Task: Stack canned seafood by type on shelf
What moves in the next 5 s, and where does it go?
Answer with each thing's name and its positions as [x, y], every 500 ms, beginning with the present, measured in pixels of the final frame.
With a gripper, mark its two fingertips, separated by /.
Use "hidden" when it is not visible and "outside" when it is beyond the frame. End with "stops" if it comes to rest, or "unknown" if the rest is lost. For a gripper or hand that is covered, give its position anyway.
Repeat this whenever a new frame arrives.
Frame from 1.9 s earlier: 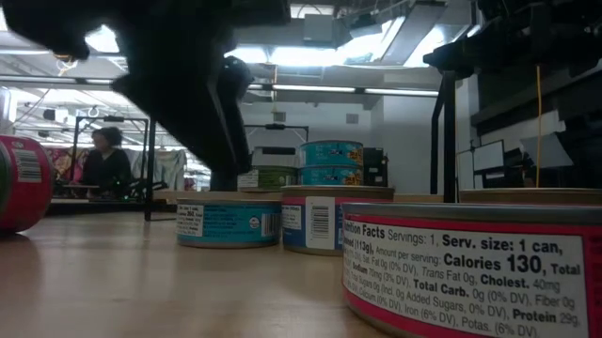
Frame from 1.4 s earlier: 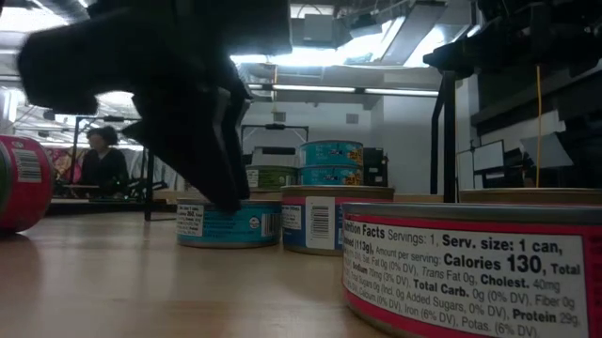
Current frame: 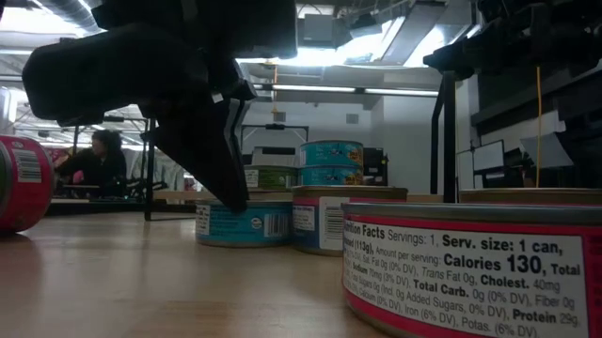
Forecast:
teal seafood can: [245, 220] [246, 204] [255, 174] [268, 131] [295, 103] [317, 107] [333, 113] [330, 127] stops
robot's left gripper: [237, 209]/[237, 209] [238, 179]/[238, 179] [248, 155]/[248, 155] [263, 93]/[263, 93] [289, 78]/[289, 78] [324, 81]/[324, 81] [330, 93]/[330, 93] [330, 116]/[330, 116] [330, 115]/[330, 117] [345, 83]/[343, 89] [349, 32]/[345, 21]
robot's right gripper: [433, 49]/[423, 56] [433, 50]/[423, 57] [433, 50]/[423, 57] [433, 50]/[423, 57] [433, 50]/[423, 57] [433, 50]/[423, 57] [433, 50]/[423, 57] [433, 50]/[423, 57] [433, 50]/[423, 57] [433, 36]/[422, 43] outside

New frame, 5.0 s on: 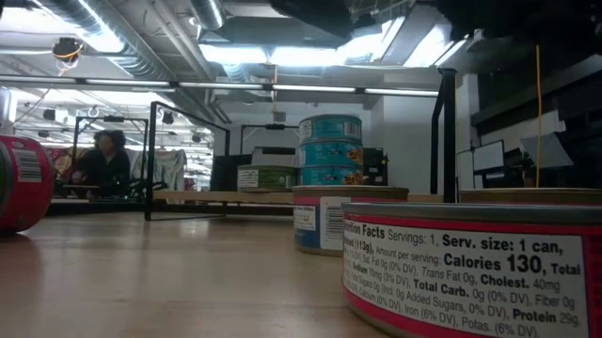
blue and pink can with gold lid: [350, 221] [350, 221] [353, 220] [347, 219] [331, 218] [326, 200] [328, 198] [335, 193] [342, 192] [349, 191] [352, 185]
robot's left gripper: [349, 32]/[345, 21] [333, 108]/[323, 107] [325, 193]/[311, 208] [320, 198]/[319, 199] [324, 194]/[324, 194] [329, 164]/[329, 164] [336, 153]/[336, 153] [346, 146]/[346, 146] [354, 145]/[354, 145] [358, 142]/[358, 142] [365, 137]/[365, 137]
robot's right gripper: outside outside [442, 32]/[416, 32] [430, 79]/[397, 72] [420, 80]/[391, 74] [416, 79]/[376, 72] [421, 170]/[373, 141] [392, 170]/[357, 137] [393, 170]/[357, 138] [394, 197]/[359, 160] [382, 192]/[356, 161]

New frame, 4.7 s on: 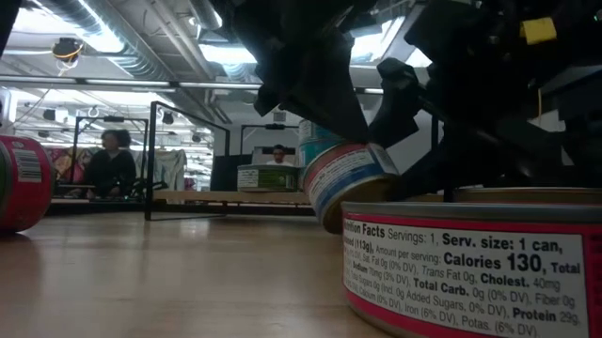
blue and pink can with gold lid: [353, 189] [351, 183] [349, 177] [340, 161] [329, 151] [309, 157] [258, 123] [222, 110] [213, 127] [210, 150] [208, 172]
robot's left gripper: [364, 137]/[364, 137] [365, 137]/[366, 137] [335, 130]/[345, 121] [318, 138]/[323, 134] [319, 136]/[323, 135] [309, 142]/[309, 144] [254, 116]/[248, 119] [215, 94]/[209, 104] [202, 135]/[197, 148] [208, 156]/[204, 170] [212, 156]/[212, 175]
robot's right gripper: [385, 197]/[354, 159] [380, 188]/[360, 166] [367, 162]/[349, 147] [352, 133]/[340, 129] [337, 118]/[332, 118] [336, 110]/[326, 112] [374, 76]/[355, 83] [417, 8]/[389, 31] outside/[402, 1] stops

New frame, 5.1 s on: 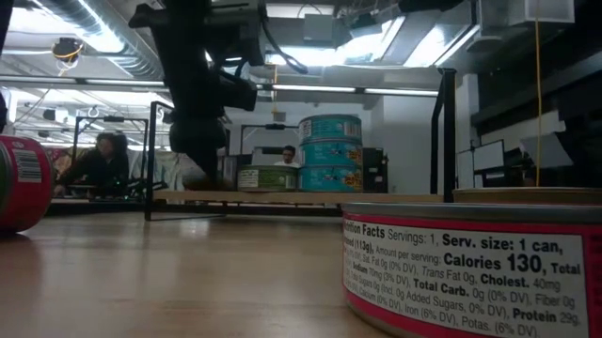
blue and pink can with gold lid: [532, 228] [532, 228] [532, 228] [532, 228] [532, 228] [532, 228] [532, 228] [519, 227] [497, 225] [478, 223] [478, 217]
robot's left gripper: [212, 157]/[213, 177] [214, 157]/[213, 175] [245, 115]/[253, 124] [316, 57]/[338, 37] [426, 41]/[441, 24] [466, 119]/[463, 133] [466, 177]/[453, 201] [473, 177]/[462, 197] [464, 196]/[453, 216] [457, 201]/[456, 202] [474, 180]/[474, 181]
robot's right gripper: outside/[402, 2] outside/[403, 3] [452, 5]/[416, 26] [510, 2]/[448, 34] [600, 77]/[514, 103] [598, 88]/[515, 113] [577, 63]/[497, 96] [575, 60]/[495, 93] [581, 61]/[499, 95] outside/[528, 81] [582, 164]/[501, 140]

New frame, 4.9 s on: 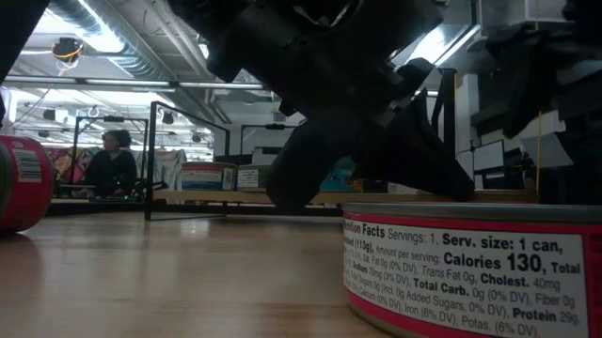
blue and pink can with gold lid: [477, 223] [481, 194] [470, 191] [467, 190] [465, 190] [464, 190] [463, 190] [460, 190] [457, 189] [453, 188] [451, 187]
robot's left gripper: [468, 190]/[468, 190] [477, 158]/[477, 158] [472, 154]/[472, 154] [468, 155]/[468, 155] [467, 155]/[467, 155] [467, 154]/[467, 154] [467, 154]/[467, 155] [466, 155]/[466, 155] [467, 155]/[467, 155] [461, 145]/[464, 148] [445, 135]/[454, 159]
robot's right gripper: [595, 148]/[508, 132] [579, 200]/[498, 167] [560, 190]/[493, 163] [554, 180]/[492, 156] [562, 174]/[502, 141] [528, 184]/[486, 144] [532, 197]/[486, 150] [512, 229]/[477, 173] [487, 232]/[461, 184] [483, 219]/[465, 189] [482, 218]/[467, 190]

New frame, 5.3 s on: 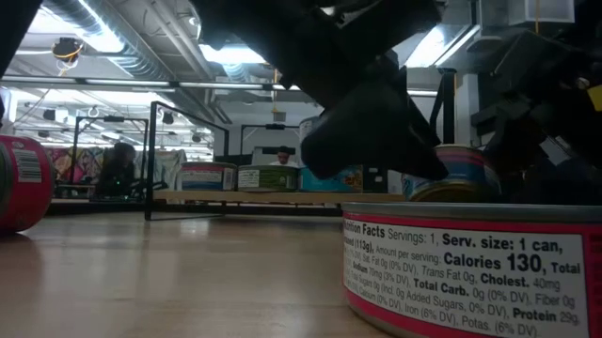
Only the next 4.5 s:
blue and pink can with gold lid: [451, 186] [451, 186] [449, 185] [444, 173] [439, 161] [411, 122] [319, 81] [239, 98] [218, 121] [212, 140]
robot's left gripper: [437, 143]/[442, 172] [442, 145]/[445, 174] [442, 165]/[441, 200] [441, 165]/[440, 192] [442, 154]/[440, 182] [405, 94]/[401, 117] [318, 56]/[311, 72] [230, 81]/[223, 93] [210, 121]/[207, 135] [214, 131]/[211, 146]
robot's right gripper: [480, 218]/[466, 189] [479, 216]/[465, 188] [476, 214]/[463, 186] [476, 214]/[462, 184] [490, 232]/[467, 190] [507, 190]/[477, 155] [515, 132]/[483, 114] [520, 113]/[486, 101] stops

